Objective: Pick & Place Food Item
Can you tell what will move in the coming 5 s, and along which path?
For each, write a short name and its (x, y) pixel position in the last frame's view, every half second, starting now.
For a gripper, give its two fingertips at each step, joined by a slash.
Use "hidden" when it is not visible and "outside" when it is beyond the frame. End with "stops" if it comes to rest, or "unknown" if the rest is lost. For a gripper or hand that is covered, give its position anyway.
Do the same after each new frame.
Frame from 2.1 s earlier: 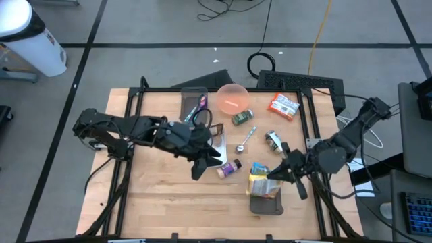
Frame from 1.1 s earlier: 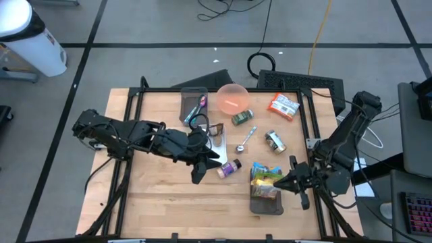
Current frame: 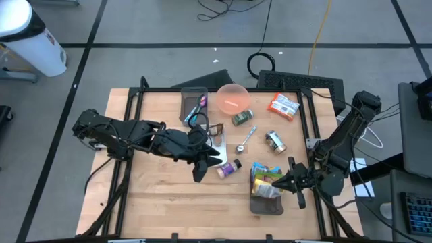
robot's left gripper: (221, 154)/(223, 162) (221, 153)/(223, 161) (221, 153)/(223, 160) (222, 149)/(224, 156) (222, 149)/(224, 156) (221, 149)/(224, 156) (220, 151)/(223, 158) (221, 146)/(224, 153) (228, 129)/(231, 136) (213, 114)/(215, 121) (203, 120)/(203, 126)
robot's right gripper: (272, 185)/(272, 185) (271, 186)/(271, 186) (271, 185)/(271, 185) (270, 184)/(270, 184) (267, 186)/(267, 186) (267, 186)/(267, 185) (269, 188)/(268, 182) (281, 149)/(279, 142) (265, 126)/(267, 117) (244, 112)/(247, 108) (241, 109)/(244, 105)

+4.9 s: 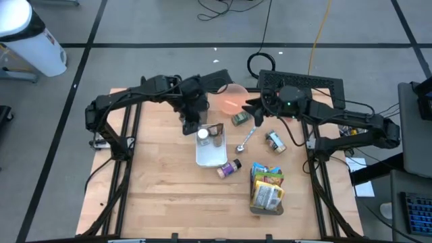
robot's left gripper: (201, 119)/(201, 126) (213, 128)/(212, 134) (221, 148)/(220, 154) (230, 150)/(230, 156) (241, 151)/(243, 157) (237, 160)/(240, 166) (250, 152)/(254, 156) (230, 174)/(234, 180) (231, 171)/(235, 177) (245, 165)/(252, 173) (246, 167)/(251, 175)
robot's right gripper: (242, 107)/(245, 102) (241, 123)/(244, 119) (237, 117)/(240, 113) (241, 129)/(243, 123) (266, 140)/(267, 133) (271, 152)/(270, 145) (272, 153)/(270, 147) (275, 153)/(273, 147) (275, 154)/(273, 149) (277, 155)/(274, 149) (282, 156)/(279, 150)

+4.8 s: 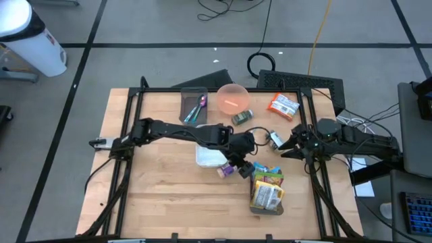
purple-label spice bottle: (229, 169) (229, 169) (229, 169) (229, 169) (229, 169) (229, 169) (229, 169) (228, 170) (231, 168) (238, 150) (243, 136)
robot's left gripper: (245, 168)/(251, 175) (249, 167)/(254, 173) (251, 127)/(252, 135) (235, 131)/(235, 141) (217, 125)/(217, 135) (215, 124)/(215, 135) (215, 122)/(215, 133) (215, 121)/(215, 131) (215, 121)/(215, 131) (213, 120)/(215, 129) (225, 111)/(232, 113)
robot's right gripper: (281, 156)/(278, 150) (282, 153)/(278, 147) (260, 165)/(256, 158) (242, 168)/(238, 158) (238, 172)/(234, 161) (238, 173)/(234, 162) (239, 173)/(236, 163) (238, 172)/(236, 165) (241, 171)/(238, 163) (248, 157)/(246, 147) (251, 139)/(251, 129)

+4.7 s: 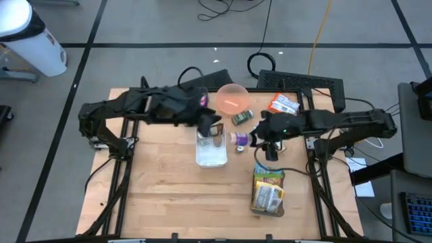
purple-label spice bottle: (242, 139) (243, 134) (245, 128) (247, 124) (249, 119) (251, 115) (251, 114) (251, 113) (251, 113) stops
robot's left gripper: (216, 112)/(222, 117) (237, 115)/(243, 116) (247, 115)/(253, 118) (246, 114)/(255, 117) (245, 114)/(255, 117) (246, 112)/(253, 114) (246, 114)/(253, 117) (246, 114)/(253, 117) (246, 114)/(253, 117) (247, 114)/(252, 117) (250, 113)/(255, 116)
robot's right gripper: (250, 146)/(249, 136) (251, 136)/(251, 126) (253, 135)/(253, 125) (255, 131)/(255, 121) (258, 123)/(259, 113) (258, 123)/(259, 113) (257, 121)/(259, 111) stops

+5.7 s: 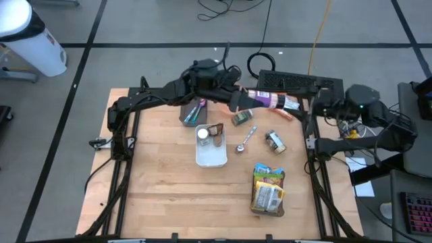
purple-label spice bottle: (266, 99) (270, 96) (271, 99) (271, 103) (271, 103) stops
robot's left gripper: (262, 101)/(263, 104) (268, 99)/(266, 104) (272, 105)/(267, 109) (271, 107)/(266, 111) (270, 109)/(265, 112) (271, 110)/(265, 113) (271, 113)/(266, 116) (271, 113)/(265, 117) (271, 114)/(265, 118) (270, 114)/(265, 118) (271, 109)/(266, 114)
robot's right gripper: (281, 109)/(284, 96) (276, 111)/(278, 96) (277, 110)/(278, 94) (277, 113)/(277, 96) (276, 115)/(275, 98) (278, 114)/(276, 99) (281, 117)/(278, 97) (280, 117)/(276, 99) (279, 117)/(276, 99) (279, 115)/(276, 101) (277, 112)/(274, 97)

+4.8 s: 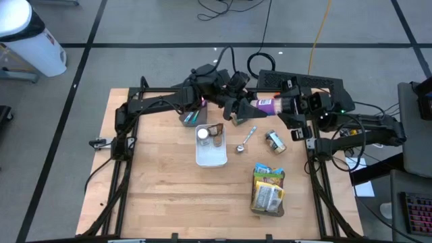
purple-label spice bottle: (271, 107) (267, 103) (263, 100) (252, 89) (246, 78) (243, 74) (243, 86) (242, 91) (239, 88) (237, 84) (238, 84)
robot's left gripper: (271, 111)/(265, 115) (272, 107)/(267, 112) (271, 95)/(264, 104) (260, 84)/(249, 93) (244, 64)/(232, 74) (231, 56)/(222, 69) (237, 72)/(237, 85) (232, 74)/(232, 86) (234, 85)/(236, 98) (238, 89)/(241, 102) (241, 87)/(243, 99)
robot's right gripper: (280, 113)/(276, 99) (275, 112)/(272, 98) (270, 106)/(267, 93) (252, 93)/(251, 81) (240, 83)/(239, 73) (247, 65)/(244, 59) (245, 81)/(239, 76) (244, 85)/(238, 79) (238, 81)/(233, 76) (239, 77)/(234, 72) (239, 77)/(234, 72)

